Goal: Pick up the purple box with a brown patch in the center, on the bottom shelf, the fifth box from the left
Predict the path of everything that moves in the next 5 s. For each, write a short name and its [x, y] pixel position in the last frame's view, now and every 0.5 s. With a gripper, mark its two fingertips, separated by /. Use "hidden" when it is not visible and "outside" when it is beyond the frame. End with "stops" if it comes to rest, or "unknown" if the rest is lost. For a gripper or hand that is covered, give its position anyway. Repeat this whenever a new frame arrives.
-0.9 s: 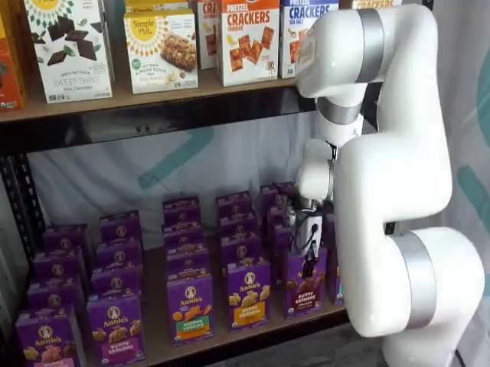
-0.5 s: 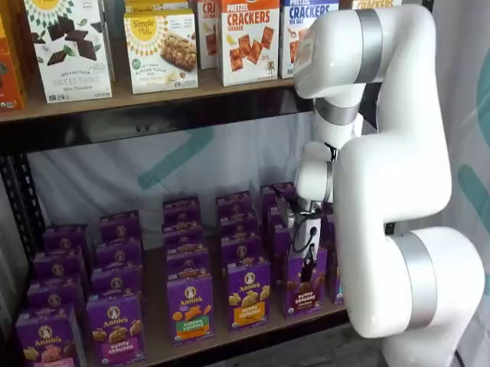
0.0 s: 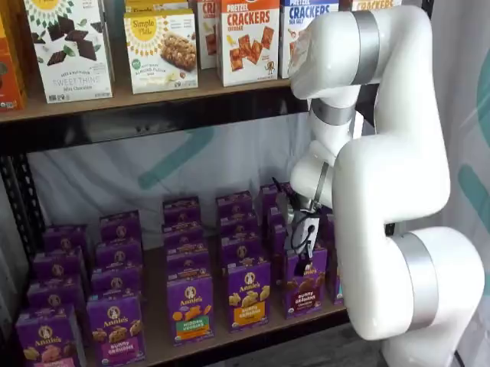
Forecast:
purple chocolate Bunny Grahams box: [305, 282] [305, 282] [305, 282] [305, 282] [305, 282] [305, 283] [305, 283] [306, 284] [307, 284] [309, 287] [314, 295]
robot gripper: [299, 275]/[293, 261] [300, 274]/[294, 258] [301, 273]/[294, 256] [302, 276]/[296, 258] [302, 281]/[296, 263] [302, 282]/[296, 266] [301, 279]/[296, 268] [300, 278]/[296, 269] [299, 277]/[296, 269] [301, 279]/[298, 272] [306, 285]/[303, 278]

